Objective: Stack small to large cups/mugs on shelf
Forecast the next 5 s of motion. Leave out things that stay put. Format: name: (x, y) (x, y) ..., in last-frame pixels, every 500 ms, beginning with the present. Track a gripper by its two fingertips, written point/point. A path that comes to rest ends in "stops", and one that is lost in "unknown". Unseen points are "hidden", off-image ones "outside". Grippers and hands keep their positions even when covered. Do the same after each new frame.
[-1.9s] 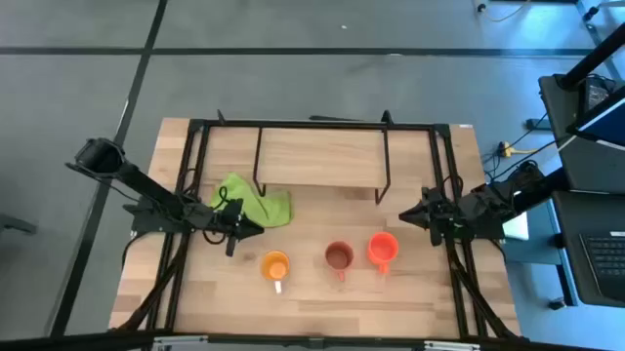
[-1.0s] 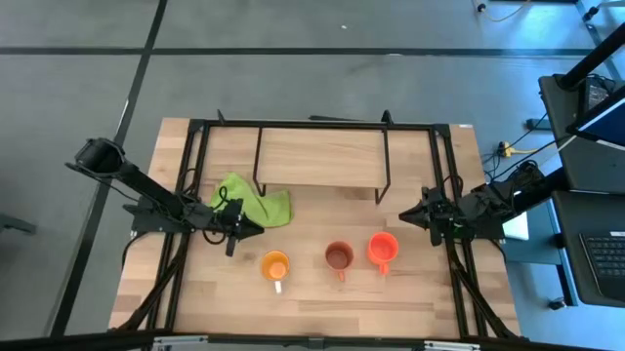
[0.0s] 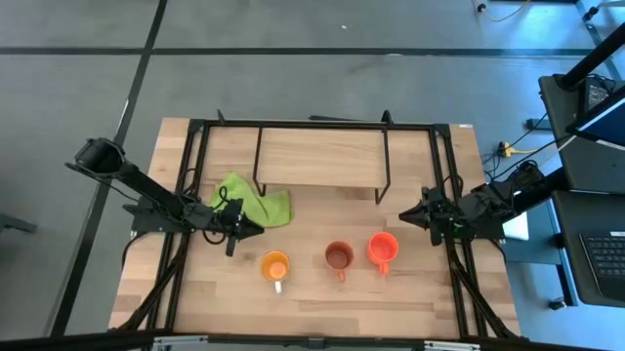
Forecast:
robot's left gripper: (264, 231)/(264, 232) (265, 230)/(265, 231) (270, 221)/(269, 222) (276, 201)/(276, 202) (277, 200)/(276, 201) (283, 219)/(283, 221) (262, 237)/(263, 239) (265, 248)/(267, 254) (268, 247)/(271, 253) (271, 247)/(273, 253) (275, 248)/(278, 254)
robot's right gripper: (399, 218)/(399, 216) (399, 205)/(399, 203) (407, 184)/(406, 183) (411, 176)/(411, 175) (415, 177)/(414, 176) (422, 173)/(421, 171) (403, 176)/(403, 170) (407, 162)/(410, 153) (408, 164)/(411, 156) stops

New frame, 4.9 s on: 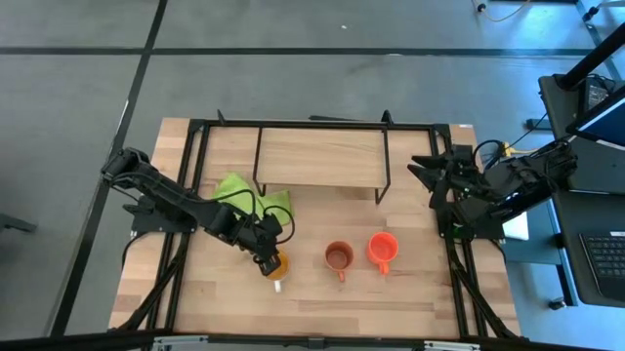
white mug with yellow interior: (274, 267) (274, 269) (274, 269) (276, 264) (270, 266) (270, 263) (271, 266) (277, 200) (282, 162) (281, 151) (282, 149)
robot's left gripper: (275, 248)/(278, 253) (276, 250)/(279, 255) (266, 252)/(268, 258) (263, 253)/(265, 259) (266, 248)/(268, 253) (267, 248)/(268, 249) (270, 251)/(270, 251) (272, 177)/(272, 177) (282, 142)/(282, 142) stops
robot's right gripper: (407, 167)/(411, 159) (407, 168)/(411, 160) (407, 168)/(411, 160) (405, 169)/(410, 161) (405, 169)/(410, 161) (406, 169)/(410, 161) (407, 167)/(412, 160) (407, 170)/(414, 164) (394, 183)/(401, 177) (379, 192)/(386, 187) (377, 193)/(385, 188)

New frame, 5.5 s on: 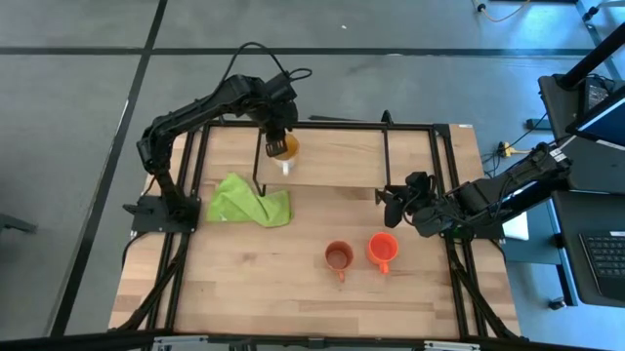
terracotta brown mug: (339, 258) (339, 258) (339, 258) (339, 258) (339, 258) (339, 258) (339, 258) (339, 258) (339, 258) (339, 254) (339, 230)
robot's left gripper: (283, 139)/(284, 141) (283, 126)/(284, 130) (285, 161)/(285, 165) (299, 222)/(299, 226) (289, 253)/(290, 257) (290, 260)/(291, 264) (282, 258)/(283, 262) (279, 254)/(281, 257) (280, 250)/(281, 254) stops
robot's right gripper: (378, 193)/(385, 188) (378, 193)/(385, 187) (379, 190)/(386, 185) (362, 215)/(368, 209) (354, 245)/(358, 237) (353, 254)/(353, 243) (336, 246)/(338, 235) (337, 248)/(339, 237) (337, 246)/(338, 240) (342, 244)/(342, 243) (343, 241)/(343, 240)

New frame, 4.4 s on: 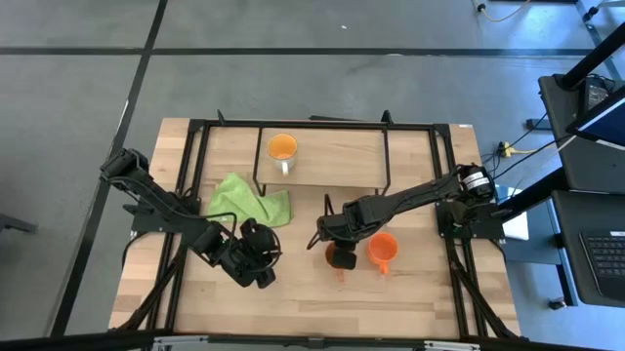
terracotta brown mug: (339, 258) (339, 234) (339, 210) (335, 176) (331, 158) (327, 154) stops
robot's left gripper: (280, 250)/(281, 253) (280, 249)/(282, 252) (282, 244)/(284, 247) (287, 244)/(288, 248) stops
robot's right gripper: (340, 245)/(341, 243) (341, 243)/(342, 242) (345, 210)/(345, 209) (347, 153)/(347, 152) (334, 146)/(334, 145) (330, 143)/(332, 140) (323, 139)/(325, 135) (338, 130)/(341, 125) (343, 171)/(344, 170) (311, 184)/(311, 184) (315, 178)/(315, 178)

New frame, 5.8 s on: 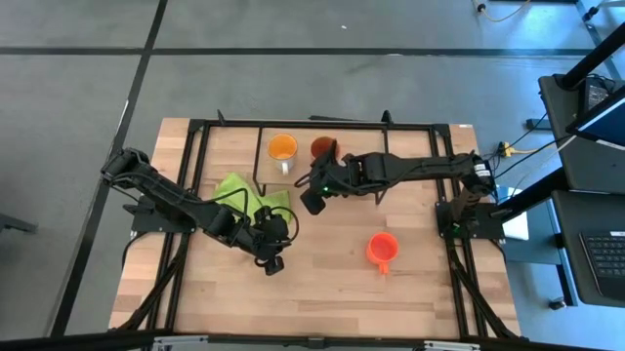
bright red-orange mug: (383, 251) (383, 251) (383, 251) (383, 251) (383, 251) (382, 250) (382, 250) (382, 251) (377, 236) (373, 203) (366, 171)
robot's right gripper: (316, 183)/(316, 183) (320, 183)/(320, 183) (319, 210)/(321, 207) (372, 218)/(379, 210) (387, 241)/(397, 233) (388, 245)/(397, 238) (388, 242)/(396, 236) (388, 242)/(391, 239) (390, 240)/(390, 240) (389, 198)/(389, 198) (373, 150)/(374, 150)

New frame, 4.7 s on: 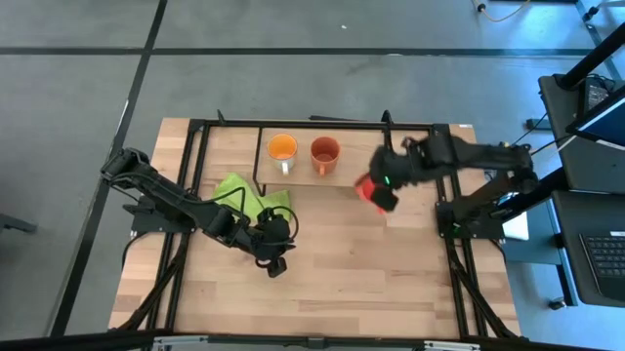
bright red-orange mug: (371, 190) (363, 159) stops
robot's left gripper: (294, 243)/(295, 246) (294, 243)/(295, 246) (293, 242)/(294, 245) (294, 239)/(295, 243) (294, 240)/(295, 243) (288, 226)/(289, 229) (241, 199)/(240, 202) (222, 196)/(220, 198) (197, 216)/(195, 218) (218, 217)/(216, 219) (241, 207)/(240, 209)
robot's right gripper: (384, 176)/(384, 176) (370, 145)/(371, 145) (372, 146)/(372, 145) (372, 146)/(372, 145) (366, 140)/(370, 137) (385, 132)/(391, 125) (420, 145)/(422, 137) (403, 190)/(402, 184) (434, 228)/(424, 217) stops

